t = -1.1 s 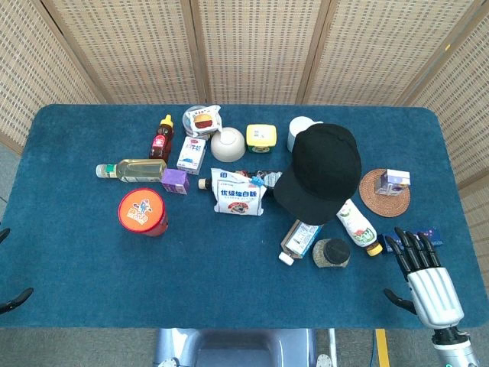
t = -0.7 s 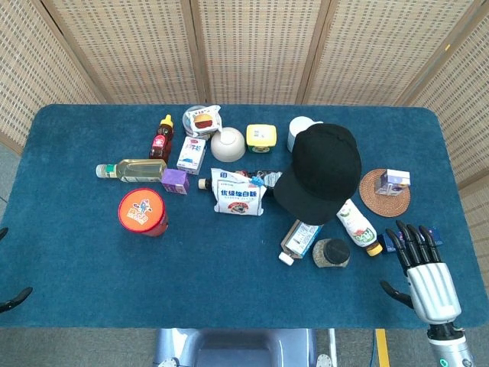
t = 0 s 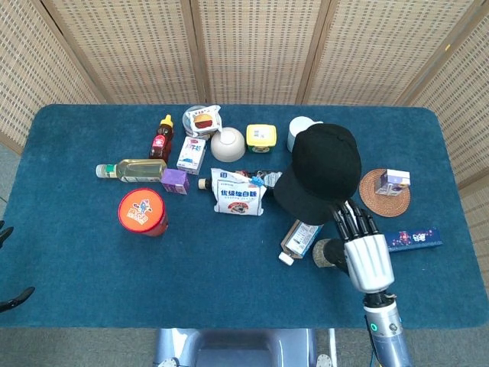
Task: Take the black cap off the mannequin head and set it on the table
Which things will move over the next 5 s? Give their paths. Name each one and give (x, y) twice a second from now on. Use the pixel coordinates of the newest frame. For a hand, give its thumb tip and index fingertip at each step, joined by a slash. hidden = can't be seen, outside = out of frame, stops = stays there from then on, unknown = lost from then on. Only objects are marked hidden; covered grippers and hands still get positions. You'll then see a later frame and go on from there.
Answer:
black baseball cap: (319, 174) (319, 174) (319, 174) (319, 174) (320, 173) (320, 170) (321, 161) (328, 145) (327, 129) (287, 140) (253, 170)
left robot hand: (34, 288)/(13, 228) (36, 288)/(18, 228) (37, 288)/(18, 227) (38, 289)/(20, 227) (38, 289)/(21, 228) (39, 289)/(22, 228) (40, 291)/(24, 230) stops
right robot hand: (325, 250)/(332, 207) (300, 242)/(296, 204) (295, 229)/(286, 198) (295, 221)/(286, 196) (298, 215)/(287, 197) (298, 208)/(287, 195) (299, 191)/(287, 178) (303, 169)/(291, 155) (298, 154)/(284, 141) (254, 175)/(237, 170) (223, 207)/(205, 210)

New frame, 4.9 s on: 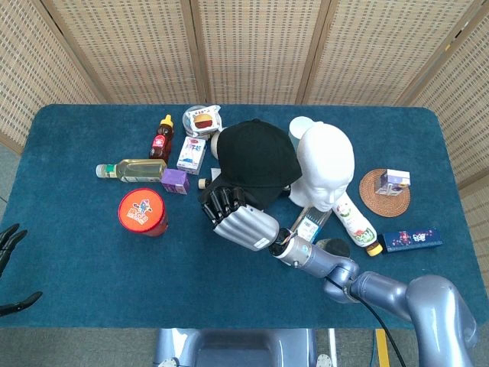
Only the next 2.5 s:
black baseball cap: (253, 165) (252, 187) (244, 193) (238, 200) stops
left robot hand: (42, 293)/(27, 231) (41, 294)/(27, 232) (42, 294)/(29, 232) (44, 294)/(32, 233) (46, 296)/(35, 235) (48, 300)/(40, 239)
right robot hand: (222, 203)/(204, 205) (228, 224)/(209, 229) (231, 235)/(215, 238) (248, 245)/(233, 231) (307, 248)/(287, 212) (354, 253)/(340, 208)

